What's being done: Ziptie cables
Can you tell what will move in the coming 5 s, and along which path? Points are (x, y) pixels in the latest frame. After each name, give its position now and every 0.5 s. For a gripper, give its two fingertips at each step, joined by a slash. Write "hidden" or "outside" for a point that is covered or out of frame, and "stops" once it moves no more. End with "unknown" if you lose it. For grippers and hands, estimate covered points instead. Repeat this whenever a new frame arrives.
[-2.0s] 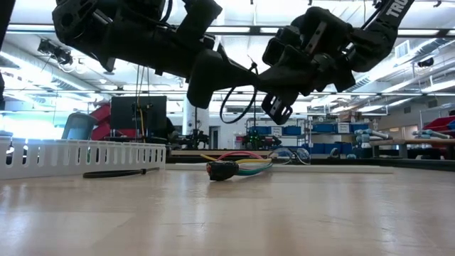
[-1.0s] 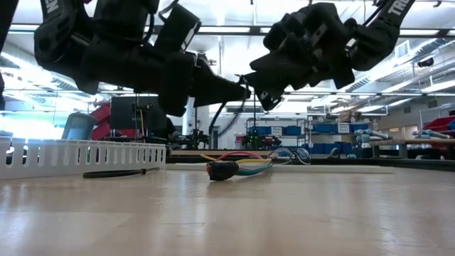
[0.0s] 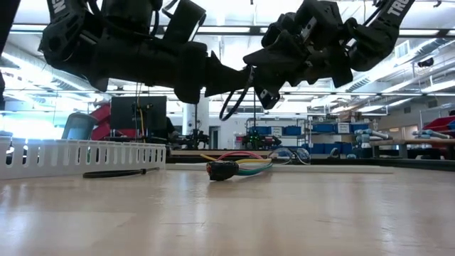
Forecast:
black zip tie: (238, 95) (237, 102) (237, 102) (234, 106) (220, 115) (189, 126) (183, 136) (199, 162) (207, 169) (211, 169) (213, 169)
robot's left gripper: (257, 80)/(257, 80) (257, 84)/(257, 84) (257, 87)/(257, 87) (254, 98)/(254, 98) (241, 122)/(241, 122) (206, 130)/(206, 130) (195, 143)/(195, 143) (204, 174)/(205, 175) (209, 176)/(214, 176) (220, 108)/(228, 107) (200, 139)/(206, 139)
robot's right gripper: (244, 60)/(239, 71) (243, 60)/(241, 63) (234, 77)/(234, 77) (235, 77)/(235, 78) (241, 86)/(238, 93) (290, 98)/(286, 104) (340, 110)/(335, 113) (336, 103)/(331, 109) (336, 102)/(331, 108) (331, 93)/(326, 100) (300, 90)/(301, 95)

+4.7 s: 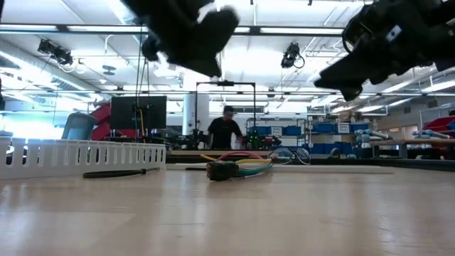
multicolored cable bundle with black connector: (238, 166) (238, 166) (238, 166) (238, 166) (238, 166) (238, 166) (237, 166) (248, 154) (274, 132) (275, 135) (276, 137)
flat white duct cover: (276, 169) (276, 169) (276, 169) (276, 169) (276, 169) (276, 169) (276, 169) (285, 169) (306, 169) (312, 169) (316, 169)
robot's left gripper: (212, 78)/(219, 78) (218, 116)/(221, 114) (216, 102)/(216, 100) (192, 108)/(190, 106) (190, 113)/(189, 112) (189, 114)/(188, 113) (191, 112)/(190, 110) (185, 122)/(184, 121) (181, 137)/(180, 137) (173, 173)/(173, 174) (174, 165)/(174, 165)
robot's right gripper: (320, 73)/(315, 80) (277, 106)/(279, 110) (265, 130)/(265, 132) (283, 131)/(278, 130) (255, 135)/(250, 132) (269, 146)/(261, 143) (266, 168)/(256, 163) (271, 159)/(270, 159) (281, 118)/(280, 118) (276, 122)/(276, 122) (279, 123)/(279, 123)

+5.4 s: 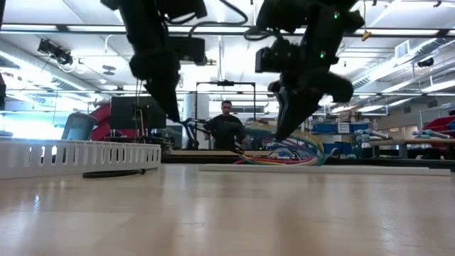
black zip tie: (211, 137) (211, 135) (209, 144) (210, 143) (214, 142) (219, 139) (220, 138) (220, 137) (204, 122) (197, 110) (189, 101)
multicolored cable bundle with black connector: (277, 145) (242, 148) (226, 164) (226, 164) (227, 164) (229, 163) (229, 163) (230, 163) (224, 160) (216, 156) (203, 151)
flat white duct cover: (323, 169) (300, 170) (284, 170) stops
robot's left gripper: (176, 121)/(176, 121) (183, 112)/(183, 112) (181, 115)/(181, 115) (181, 114)/(181, 114) (192, 110)/(192, 110) (195, 111)/(196, 111) (186, 88)/(187, 89) (170, 111)/(169, 110) (175, 120)/(173, 119) (171, 129)/(168, 129) (163, 162)/(158, 160)
robot's right gripper: (278, 139)/(278, 139) (239, 150)/(239, 150) (219, 134)/(219, 132) (205, 120)/(208, 119) (206, 125)/(206, 125) (210, 129)/(210, 129) (212, 130)/(212, 130) (207, 126)/(207, 126) (192, 112)/(192, 112) (181, 99)/(181, 99) (173, 86)/(173, 86)

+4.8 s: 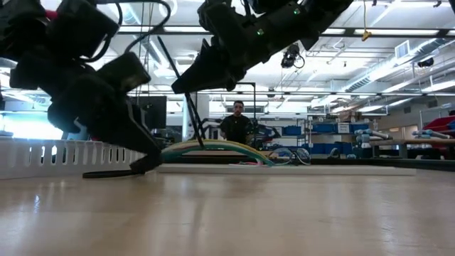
black zip tie: (188, 100) (191, 103) (205, 126) (210, 124) (214, 123) (219, 121) (233, 128) (245, 133) stops
multicolored cable bundle with black connector: (203, 151) (203, 151) (181, 139) (180, 126) (180, 112) (179, 98) (174, 123) (171, 144) (178, 153) (174, 166) (173, 166)
black zip tie: (118, 173) (118, 173) (102, 174) (100, 174) (97, 174) stops
flat white duct cover: (287, 170) (287, 170) (260, 171) (249, 173) (238, 174) (227, 175) stops
robot's left gripper: (163, 154)/(159, 155) (162, 163)/(160, 162) (113, 142)/(111, 139) (92, 138)/(90, 137) (105, 118)/(104, 116) (120, 78)/(120, 77) (105, 108)/(105, 107) (109, 148)/(110, 147) (124, 140)/(131, 134) (163, 116)/(171, 111) (207, 104)/(213, 102)
robot's right gripper: (174, 87)/(174, 87) (177, 93)/(177, 93) (198, 120)/(198, 120) (229, 103)/(229, 103) (245, 121)/(245, 121) (215, 107)/(215, 107) (233, 125)/(233, 125) (236, 127)/(236, 127) (239, 130)/(239, 130) (239, 129)/(239, 129) (234, 126)/(234, 126)

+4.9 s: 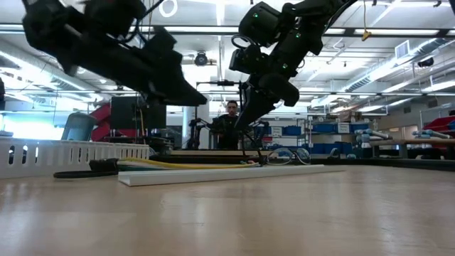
black zip tie: (95, 174) (90, 174) stops
robot's left gripper: (200, 104)/(207, 102) (227, 94)/(234, 93) (239, 96)/(243, 95) (241, 95)/(241, 95) (239, 99)/(239, 99) (238, 101)/(238, 101) (239, 97)/(239, 97) (241, 96)/(241, 96) (240, 99)/(240, 99) (241, 96)/(241, 96) (241, 95)/(241, 95)
robot's right gripper: (236, 127)/(236, 127) (232, 124)/(232, 124) (230, 123)/(230, 123) (235, 126)/(235, 126) (245, 134)/(244, 132) (277, 143)/(277, 142) (277, 105)/(279, 107) (238, 116)/(240, 117) (239, 122)/(241, 122) (235, 121)/(239, 121) (236, 120)/(237, 120)

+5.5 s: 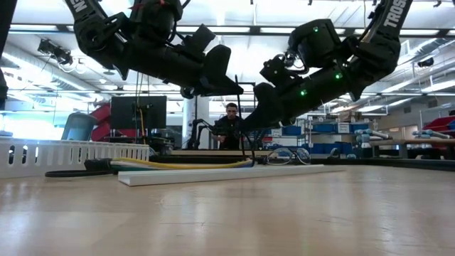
black zip tie: (245, 129) (248, 128) (247, 126) (244, 123) (241, 122) (239, 119) (239, 113) stops
multicolored cable bundle with black connector: (169, 166) (178, 165) (186, 165) stops
black zip tie: (87, 174) (95, 173) (102, 172) stops
robot's left gripper: (242, 90)/(242, 90) (242, 81)/(242, 81) (231, 81)/(231, 81) (224, 77)/(224, 77) (222, 76)/(222, 76) (228, 93)/(233, 92) (233, 106)/(238, 105) (194, 105)/(196, 106) (150, 131)/(150, 130) (110, 156)/(109, 156) (103, 186)/(103, 186)
robot's right gripper: (239, 129)/(240, 129) (249, 152)/(249, 152) (257, 163)/(257, 163) (261, 168)/(261, 168) (261, 168)/(261, 168) (256, 162)/(257, 162) (259, 110)/(262, 111) (274, 115)/(275, 117) (259, 136)/(259, 138) (247, 106)/(246, 111) (249, 96)/(248, 103)

